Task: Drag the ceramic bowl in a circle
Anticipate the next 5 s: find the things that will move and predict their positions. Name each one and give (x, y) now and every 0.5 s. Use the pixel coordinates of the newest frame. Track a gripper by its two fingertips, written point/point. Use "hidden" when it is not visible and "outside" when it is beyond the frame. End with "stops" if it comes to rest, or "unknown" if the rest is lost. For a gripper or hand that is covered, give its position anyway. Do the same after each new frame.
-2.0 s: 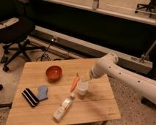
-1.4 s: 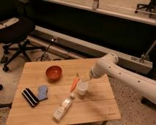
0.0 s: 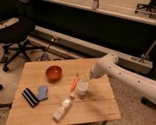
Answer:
red ceramic bowl: (54, 73) (54, 73) (54, 73) (54, 73) (54, 73) (54, 73) (54, 73) (54, 74) (54, 72) (58, 68) (67, 67)
robot's right gripper: (95, 75)/(82, 80) (95, 75)/(82, 80) (94, 71)/(79, 76) (80, 57)/(63, 62) (68, 56)/(54, 62) (68, 60)/(56, 67) (67, 65)/(56, 71) (61, 69)/(57, 72) (57, 69)/(57, 70) (62, 61)/(62, 62) (71, 62)/(71, 63)

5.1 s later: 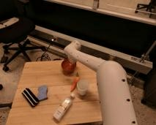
red ceramic bowl: (68, 66) (77, 68) (73, 75) (65, 79) (54, 79) (43, 77) (41, 73) (39, 69) (46, 66) (53, 63) (63, 62)
orange carrot: (75, 84) (73, 83) (73, 88) (73, 90) (72, 89) stops
robot's right gripper: (73, 62)/(73, 63) (82, 64)/(81, 64) (80, 69)/(79, 70) (70, 73)/(69, 74) (56, 72)/(55, 73) (45, 68)/(44, 69) (40, 64)/(40, 65) (41, 60)/(41, 61) (47, 59)/(47, 60) (58, 57)/(57, 57) (69, 58)/(68, 58)

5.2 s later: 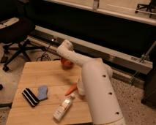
red ceramic bowl: (67, 62) (73, 70) (76, 77) (73, 80) (73, 82) (68, 80) (63, 80) (59, 80) (56, 81) (52, 81) (51, 81)
orange carrot: (72, 89) (72, 89) (72, 89) (71, 89) (72, 93) stops
white cup: (83, 87) (83, 87) (83, 87) (83, 88) (85, 90) stops
robot's right gripper: (73, 59)/(72, 59) (80, 63)/(79, 64) (80, 70)/(80, 71) (77, 73)/(77, 74) (70, 76)/(70, 77) (61, 78)/(61, 79) (54, 78)/(52, 83) (52, 74)/(49, 88) (53, 74)/(48, 89) (53, 73)/(47, 88) (51, 73)/(46, 88)

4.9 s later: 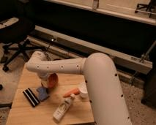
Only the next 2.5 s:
red ceramic bowl: (51, 81) (48, 80) (44, 79) (40, 75) (40, 71) (46, 65)
robot's right gripper: (52, 73)/(46, 88) (50, 74)/(44, 88) (45, 72)/(40, 86) (41, 69)/(37, 82) (41, 66)/(37, 78) (50, 60)/(45, 71)

